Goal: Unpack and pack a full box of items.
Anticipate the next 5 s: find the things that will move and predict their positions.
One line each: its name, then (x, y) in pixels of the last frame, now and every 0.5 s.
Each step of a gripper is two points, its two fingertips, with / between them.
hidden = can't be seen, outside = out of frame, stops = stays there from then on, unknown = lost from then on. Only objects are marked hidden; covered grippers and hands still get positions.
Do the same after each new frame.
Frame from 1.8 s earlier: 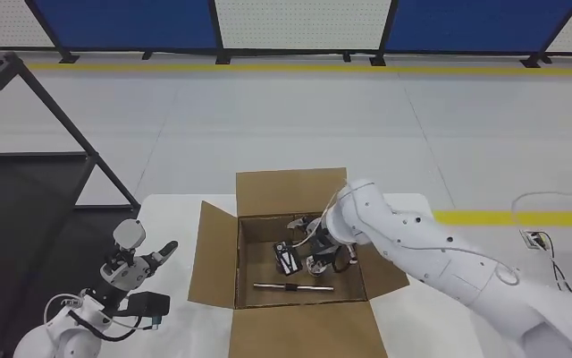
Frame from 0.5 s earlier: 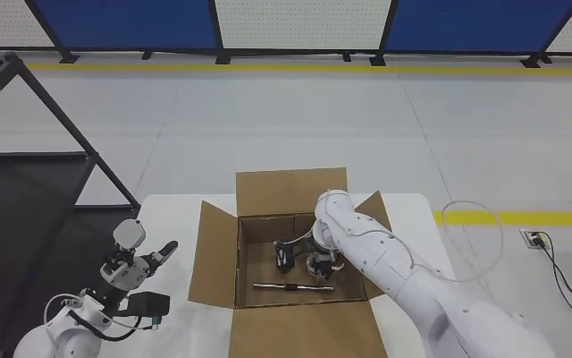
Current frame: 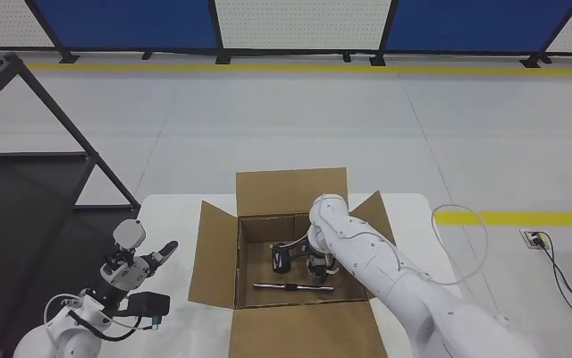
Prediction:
silver metal cylindrical part: (316, 265) (316, 257) (312, 248) (309, 239) (307, 234) hidden hidden hidden hidden (432, 277) (430, 276)
robot's right gripper: (314, 284)/(309, 250) (312, 268)/(309, 246) (306, 240)/(301, 217) (298, 242)/(293, 217) (297, 241)/(293, 216) (308, 233)/(306, 205) (360, 236)/(365, 205) (420, 250)/(431, 221) (421, 286)/(428, 262) (420, 282)/(430, 261) (427, 279)/(441, 265)

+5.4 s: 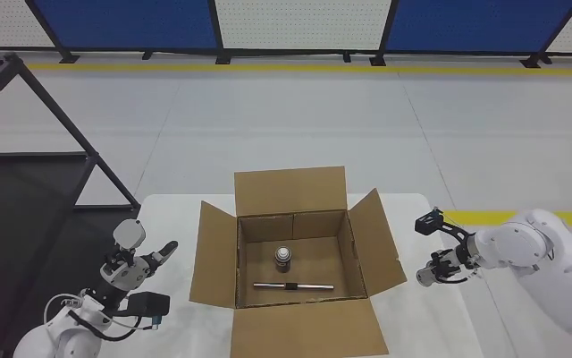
robot's right gripper: (420, 275)/(435, 265) (420, 275)/(435, 265) (420, 275)/(434, 265) (426, 271)/(442, 261) (422, 271)/(439, 261) (424, 271)/(441, 261) (424, 270)/(440, 260) (419, 273)/(446, 256) (424, 257)/(463, 236) (448, 235)/(492, 204) (424, 279)/(465, 218)

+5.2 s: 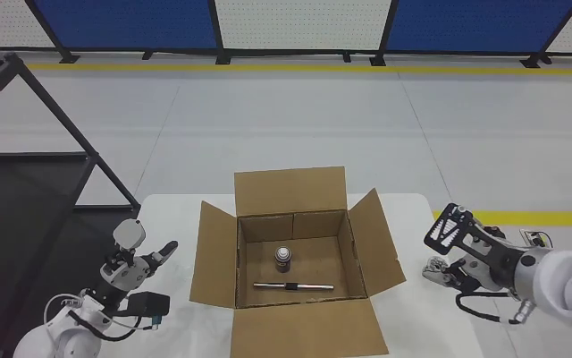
blue spray can: (283, 260) (283, 260) (283, 260) (283, 260) (283, 260) (283, 260) (283, 260) (281, 244) (284, 231) (326, 232) (403, 240)
robot's left gripper: (133, 223)/(177, 245) (131, 223)/(175, 246) (118, 233)/(164, 255) (121, 235)/(171, 257) stops
robot's right gripper: (423, 279)/(464, 219) (392, 288)/(425, 221) (327, 269)/(353, 205) (283, 277)/(306, 220) (283, 279)/(306, 224) (270, 282)/(292, 235) (267, 278)/(290, 239) (273, 265)/(281, 252) (271, 229)/(280, 215) (311, 243)/(323, 225) (400, 239)/(418, 226)

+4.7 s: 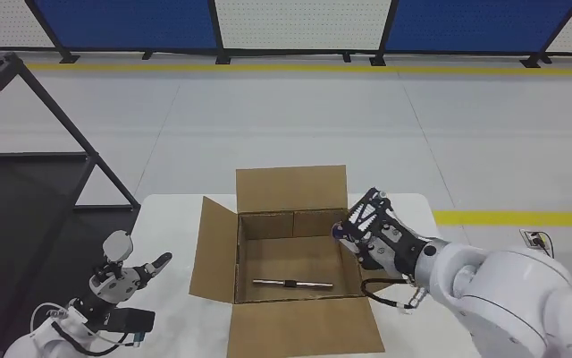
blue spray can: (352, 234) (437, 243) (438, 243) (436, 262) (416, 267) (411, 268) (409, 270) stops
robot's left gripper: (121, 235)/(171, 257) (121, 235)/(171, 257) (121, 235)/(171, 257) (121, 235)/(171, 257) (121, 235)/(171, 257) (121, 235)/(171, 257) (121, 235)/(171, 257) (121, 235)/(171, 257) (121, 235)/(171, 257) (121, 235)/(171, 257) (99, 232)/(160, 251)
robot's right gripper: (341, 239)/(356, 222) (428, 245)/(446, 236) (429, 245)/(447, 237) (428, 261)/(445, 256) (408, 262)/(423, 259) (404, 262)/(420, 260) (399, 267)/(414, 265) (394, 270)/(416, 267) (389, 269)/(431, 264) (420, 254)/(472, 253) (433, 253)/(493, 216)

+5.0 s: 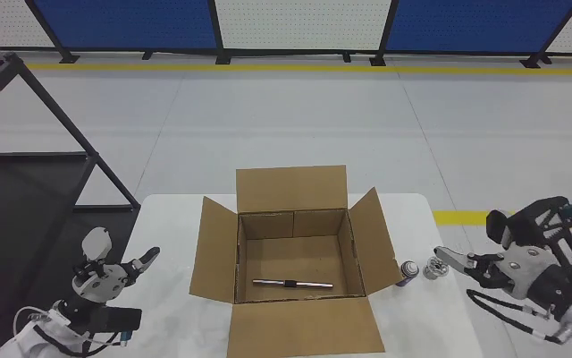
robot's left gripper: (99, 232)/(160, 251) (55, 233)/(134, 249) stops
robot's right gripper: (433, 253)/(493, 216) (344, 236)/(394, 186) (295, 223)/(343, 181) (299, 236)/(337, 184) (296, 250)/(313, 198) (304, 260)/(319, 208) (299, 277)/(312, 226) (287, 288)/(301, 239) (286, 295)/(297, 245) (287, 301)/(295, 256) (290, 291)/(293, 274)

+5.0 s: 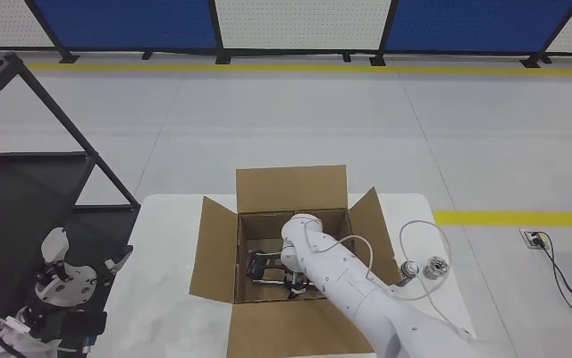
metal rod with black band: (292, 284) (292, 283) (295, 273) (300, 265) (305, 272) stops
robot's right gripper: (290, 291)/(293, 274) (290, 286)/(291, 282) (290, 276)/(291, 272) (297, 266)/(298, 262) (301, 278)/(304, 269) (301, 283)/(304, 272) (303, 278)/(303, 276) stops

